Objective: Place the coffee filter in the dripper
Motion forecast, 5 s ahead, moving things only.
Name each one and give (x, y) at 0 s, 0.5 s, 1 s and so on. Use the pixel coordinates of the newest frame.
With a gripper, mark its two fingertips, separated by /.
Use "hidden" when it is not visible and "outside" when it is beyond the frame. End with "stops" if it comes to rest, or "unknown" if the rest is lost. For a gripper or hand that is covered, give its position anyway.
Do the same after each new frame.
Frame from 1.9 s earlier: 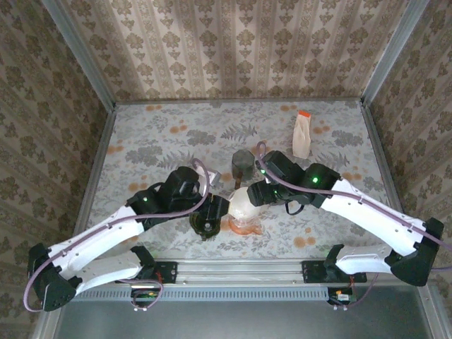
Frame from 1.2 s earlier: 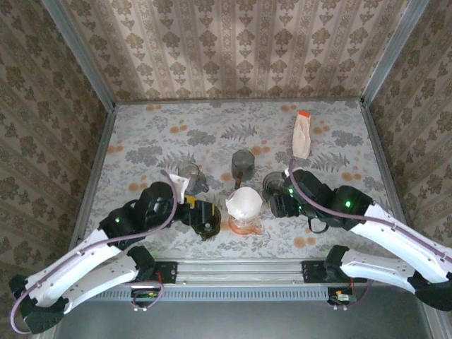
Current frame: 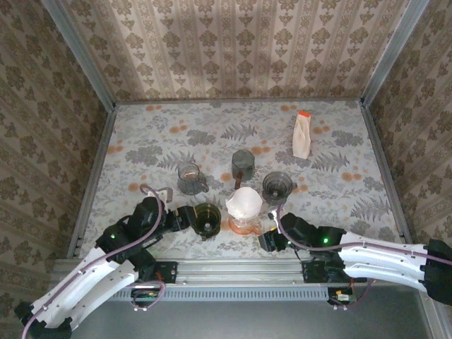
orange glass carafe with filter-lined dripper: (244, 210) (244, 210) (244, 209) (242, 206) (238, 201) (233, 194) (226, 183) (218, 171) (210, 162) stops
robot's right gripper: (259, 238)/(271, 231) (257, 234)/(266, 228) (257, 233)/(262, 229) (255, 229)/(259, 226) (250, 224)/(254, 221) (245, 217)/(250, 215) (239, 205)/(244, 203) (231, 193)/(235, 191) (222, 184)/(227, 182) (218, 184)/(226, 180) (223, 190)/(236, 184)

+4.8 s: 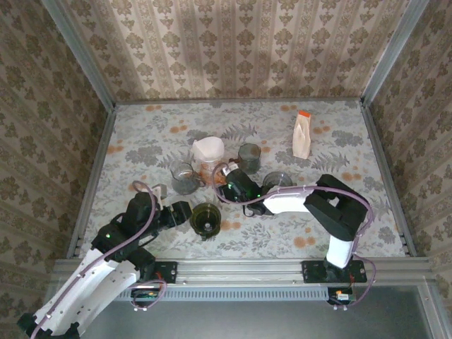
grey glass server with wooden handle: (248, 159) (248, 159) (248, 159) (248, 159) (248, 158) (252, 153) (252, 153) (252, 153) (253, 153) (257, 160) (257, 182)
robot's left gripper: (176, 212)/(190, 208) (176, 211)/(190, 206) (177, 210)/(190, 206) (174, 206)/(187, 201) (179, 187)/(189, 182) (179, 186)/(189, 181) (180, 188)/(189, 183) (179, 190)/(189, 185) (180, 191)/(189, 186) (181, 193)/(191, 189) (186, 197)/(196, 194)
robot's right gripper: (220, 188)/(231, 183) (236, 176)/(251, 173) (241, 164)/(257, 164) (243, 159)/(260, 161) (245, 160)/(261, 163) (254, 155)/(270, 158) (242, 152)/(258, 155) (242, 156)/(255, 160) (249, 157)/(253, 158) (262, 156)/(267, 156) (266, 181)/(271, 180)

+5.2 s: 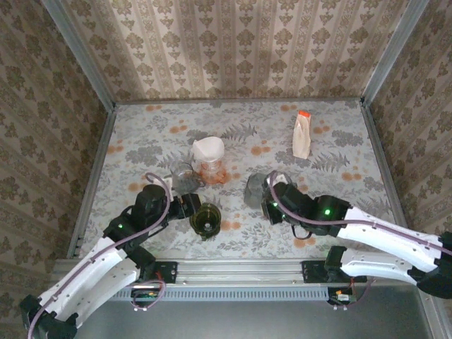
grey glass server with wooden handle: (256, 191) (244, 214) (239, 213) stops
olive green dripper: (206, 220) (206, 220) (206, 220) (206, 220) (206, 220) (206, 220) (206, 220) (207, 219) (208, 219) (208, 218) (225, 208)
robot's left gripper: (188, 200)/(199, 198) (179, 208)/(191, 206) (178, 210)/(190, 208) (177, 211)/(190, 209) (165, 203)/(183, 199) (153, 202)/(171, 199) (149, 204)/(167, 201) (148, 206)/(166, 203) (149, 206)/(167, 203) (149, 207)/(167, 203) (159, 205)/(179, 202)
robot's right gripper: (265, 204)/(269, 203) (254, 225)/(257, 223) (247, 223)/(252, 220) (244, 224)/(258, 215) (215, 240)/(230, 225) (204, 247)/(221, 233) (198, 241)/(216, 228) (210, 238)/(221, 230) (213, 234)/(217, 232) (216, 235)/(218, 233) (240, 224)/(243, 222)

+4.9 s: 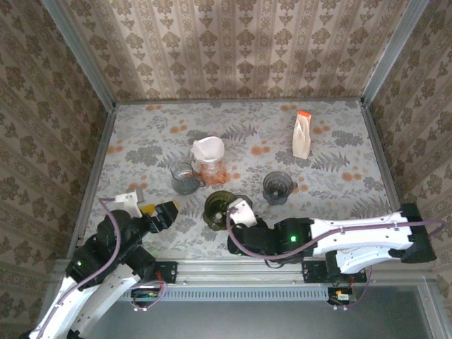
olive green dripper: (220, 210) (244, 198) (239, 200) stops
robot's left gripper: (154, 205)/(174, 202) (168, 203)/(188, 200) (171, 203)/(191, 200) (172, 203)/(192, 200) (172, 204)/(192, 201) (177, 202)/(195, 200) (181, 204)/(198, 203) (181, 205)/(199, 204) stops
robot's right gripper: (233, 227)/(236, 225) (254, 213)/(257, 211) (251, 212)/(254, 210) (251, 213)/(255, 210) (243, 216)/(259, 206) (263, 182)/(280, 178) (294, 150)/(301, 151) (299, 132)/(303, 131) (300, 130)/(304, 129) stops

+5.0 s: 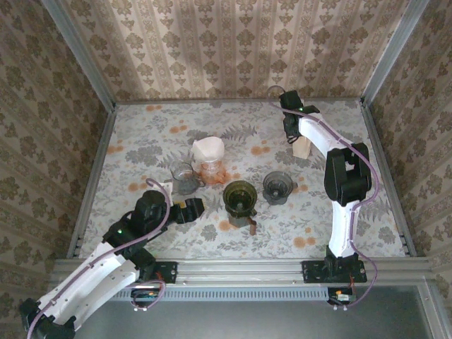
white paper coffee filter: (302, 139) (302, 139) (302, 139) (302, 139) (302, 139) (302, 139) (300, 140) (291, 146) (282, 153) (270, 166) (258, 182)
robot's right gripper: (302, 129)/(303, 129) (304, 125)/(304, 125) (302, 130)/(306, 129) (300, 128)/(304, 128) (300, 129)/(304, 128) (302, 133)/(304, 132) (304, 131)/(305, 131) (311, 130)/(311, 130) (295, 142)/(295, 142) (273, 177)/(273, 177) (256, 191)/(256, 191)

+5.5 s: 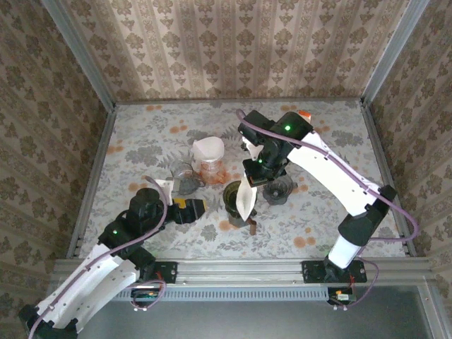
white paper coffee filter: (246, 197) (241, 195) stops
robot's left gripper: (187, 201)/(205, 203) (188, 201)/(205, 203) (192, 198)/(209, 200) (208, 191)/(221, 195) (213, 194)/(223, 197) stops
robot's right gripper: (254, 185)/(254, 185) (253, 184)/(253, 184) (250, 186)/(250, 186) (250, 187)/(251, 187) (249, 186)/(250, 186) (245, 183)/(257, 180) (252, 180)/(257, 178) (253, 184)/(255, 182) (248, 185)/(261, 178) (236, 198)/(243, 192) (243, 189)/(257, 181)

